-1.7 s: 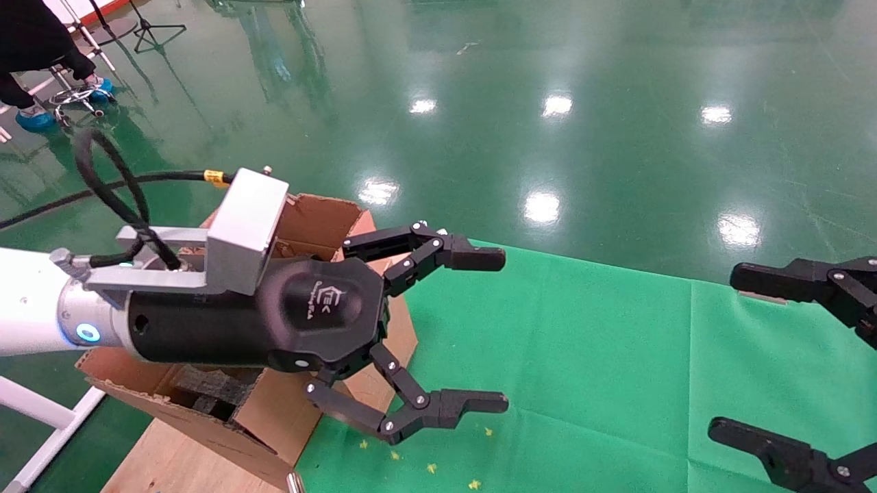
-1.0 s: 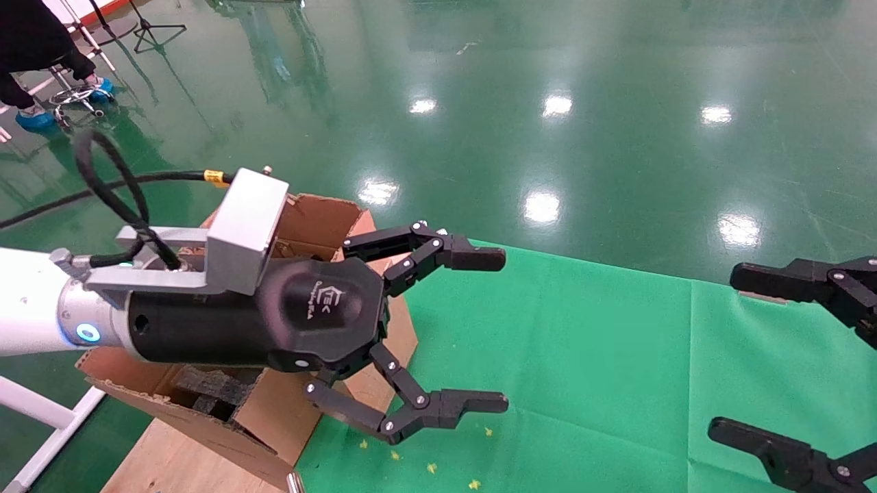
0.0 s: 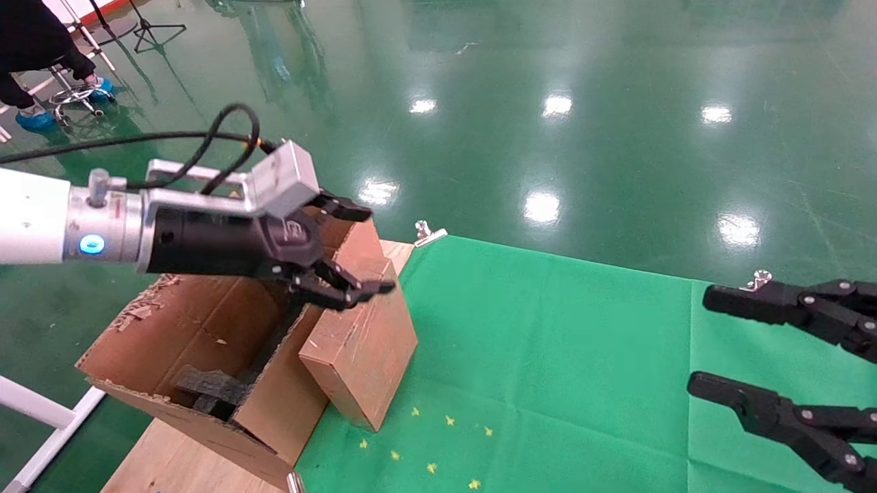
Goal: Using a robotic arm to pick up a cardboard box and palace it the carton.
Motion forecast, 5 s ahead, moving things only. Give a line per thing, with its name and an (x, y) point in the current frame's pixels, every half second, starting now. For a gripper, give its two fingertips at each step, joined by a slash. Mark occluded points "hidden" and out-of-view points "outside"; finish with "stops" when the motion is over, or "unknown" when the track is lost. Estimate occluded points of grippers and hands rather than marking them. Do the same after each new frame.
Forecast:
small brown cardboard box: (359, 344) (359, 344) (359, 344) (359, 344) (359, 344) (361, 342) (350, 274) (275, 196) (196, 243) (202, 290) (205, 311)
robot's left gripper: (399, 291)/(386, 229) (378, 260)/(348, 223) (392, 296)/(360, 265) (394, 317)/(362, 286) (394, 317)/(363, 286) (394, 313)/(367, 287) (391, 262)/(378, 247) (278, 131)/(265, 120) (203, 204)/(190, 195) (206, 250)/(194, 243) (213, 282)/(201, 275)
robot's right gripper: (842, 440)/(852, 336) (827, 399)/(832, 361) (826, 383)/(827, 375) (826, 382)/(827, 375) (826, 389)/(829, 369) (832, 415)/(839, 349) (856, 459)/(867, 326) (869, 476)/outside stops

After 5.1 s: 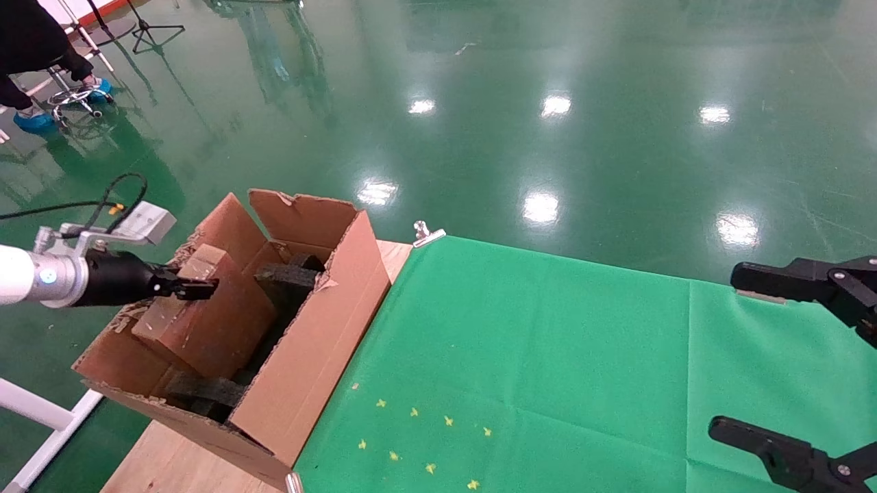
small brown cardboard box: (206, 315) (208, 333) (225, 324) (243, 336) (254, 352) stops
robot's left gripper: (214, 289)/(202, 282) (219, 311)/(208, 305) (220, 310)/(206, 303) (233, 252)/(208, 236) (256, 216)/(226, 185) (279, 216)/(250, 181) (334, 218)/(310, 176) (395, 241)/(376, 186) (458, 299)/(447, 219) (500, 396)/(501, 273) (502, 401)/(503, 276)

